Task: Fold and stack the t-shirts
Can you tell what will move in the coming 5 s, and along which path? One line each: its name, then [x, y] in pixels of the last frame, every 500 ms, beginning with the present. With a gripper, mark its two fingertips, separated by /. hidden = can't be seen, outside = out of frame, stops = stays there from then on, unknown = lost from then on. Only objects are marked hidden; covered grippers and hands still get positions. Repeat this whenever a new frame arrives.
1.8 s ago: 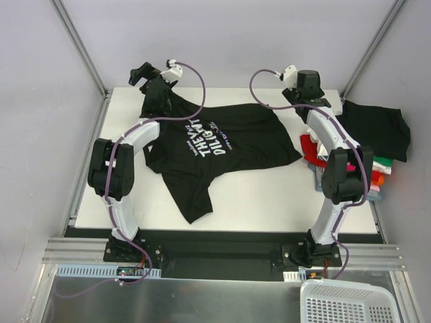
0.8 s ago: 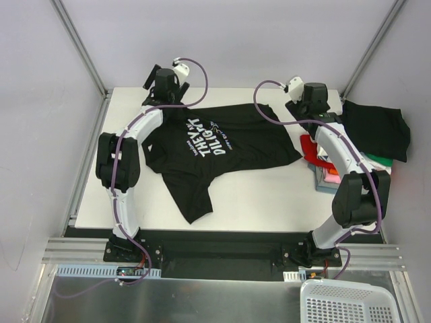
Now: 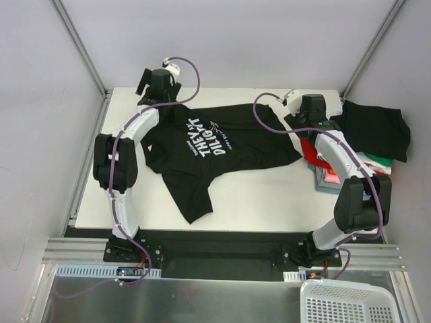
robot's left gripper: [143, 87]/[164, 96] [164, 113]/[181, 128] [172, 136]/[186, 154] [175, 133]/[188, 151] [174, 130]/[187, 147] [168, 130]/[181, 146] [170, 140]/[183, 156] [171, 143]/[184, 159] [170, 144]/[183, 160] [166, 146]/[180, 161] [164, 147]/[177, 162]
robot's right gripper: [302, 128]/[315, 119] [293, 134]/[304, 124] [288, 150]/[297, 140] [277, 141]/[287, 130] [270, 139]/[281, 127] [260, 151]/[271, 141] [259, 154]/[270, 145] [258, 157]/[269, 148] [259, 161]/[274, 149] [261, 165]/[275, 153] [262, 174]/[276, 162]

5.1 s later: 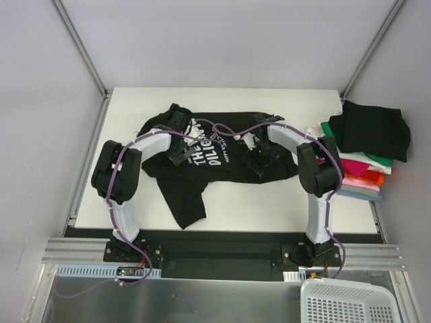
robot's left gripper: [161, 146]/[175, 162] [158, 135]/[172, 150] [161, 121]/[177, 138] [167, 162]/[179, 183] [164, 181]/[175, 203] [167, 191]/[176, 214] [167, 198]/[175, 221] [169, 199]/[177, 220] [172, 196]/[179, 218] [174, 191]/[180, 212] [175, 193]/[180, 208]
robot's right gripper: [260, 179]/[273, 166] [255, 182]/[268, 168] [255, 169]/[269, 152] [271, 190]/[282, 171] [278, 183]/[290, 164] [281, 183]/[292, 165] [282, 181]/[294, 163] [283, 181]/[295, 163] [282, 182]/[292, 166] [283, 185]/[288, 177] [285, 186]/[287, 181]

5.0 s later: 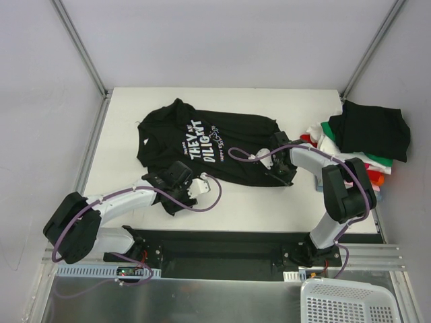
black t-shirt with white lettering: [203, 150] [206, 150] [211, 153] [213, 151] [214, 147] stops
robot's left gripper: [176, 193]/[180, 207] [173, 195]/[173, 196] [164, 180]/[164, 181] [156, 163]/[157, 164] [160, 140]/[160, 141] [162, 139]/[162, 140] [162, 139]/[163, 141] [167, 133]/[168, 134] [165, 124]/[172, 137] [162, 108]/[174, 126] [160, 111]/[172, 129]
robot's right gripper: [285, 185]/[287, 183] [290, 187]/[290, 187] [298, 191]/[298, 191] [301, 178]/[301, 178] [297, 163]/[297, 163] [295, 158]/[295, 158] [293, 159]/[297, 155] [292, 161]/[297, 154] [291, 160]/[300, 149] [291, 155]/[301, 144] [292, 156]/[301, 146]

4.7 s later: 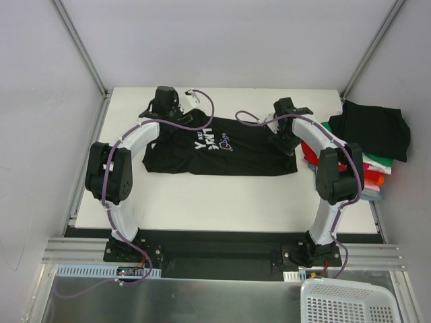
robot's left gripper: [162, 103]/[174, 121] [160, 117]/[172, 136] [166, 124]/[177, 142] [171, 130]/[180, 144] [177, 136]/[177, 136] [180, 124]/[180, 124] [176, 119]/[184, 130] [182, 115]/[193, 129] [187, 117]/[197, 131] [185, 119]/[195, 133] [183, 118]/[193, 132]
robot's right gripper: [291, 154]/[301, 143] [293, 158]/[302, 147] [294, 162]/[302, 152] [294, 162]/[302, 152] [295, 164]/[303, 155] [295, 164]/[303, 155] [295, 164]/[303, 155] [295, 164]/[303, 155] [294, 164]/[303, 154] [293, 144]/[306, 131] [290, 138]/[303, 126]

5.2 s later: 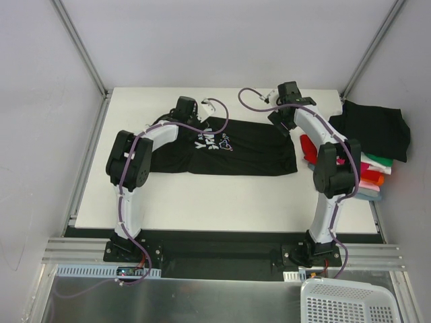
robot's right gripper: [289, 132]/[301, 120] [286, 131]/[297, 119] [286, 132]/[295, 118] [278, 136]/[285, 123] [280, 132]/[288, 122] [291, 129]/[297, 121] [275, 135]/[281, 126] [271, 141]/[276, 133] [280, 139]/[284, 133] [295, 119]/[300, 113] [290, 117]/[292, 114]

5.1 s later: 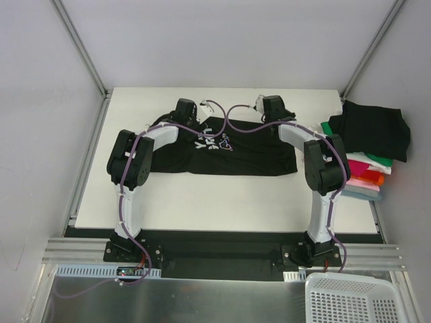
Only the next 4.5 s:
robot's left gripper: [182, 119]/[192, 132] [182, 119]/[192, 132] [182, 119]/[192, 132] [182, 119]/[192, 132] [182, 120]/[192, 132] [181, 120]/[191, 132] [181, 120]/[190, 132] [185, 124]/[186, 124] [181, 108]/[181, 108] [180, 108]/[181, 109]
robot's right gripper: [292, 118]/[294, 115] [301, 117]/[303, 114] [279, 125]/[288, 115] [275, 145]/[280, 138] [277, 149]/[282, 143] [278, 146]/[282, 142] [279, 142]/[279, 142] stops

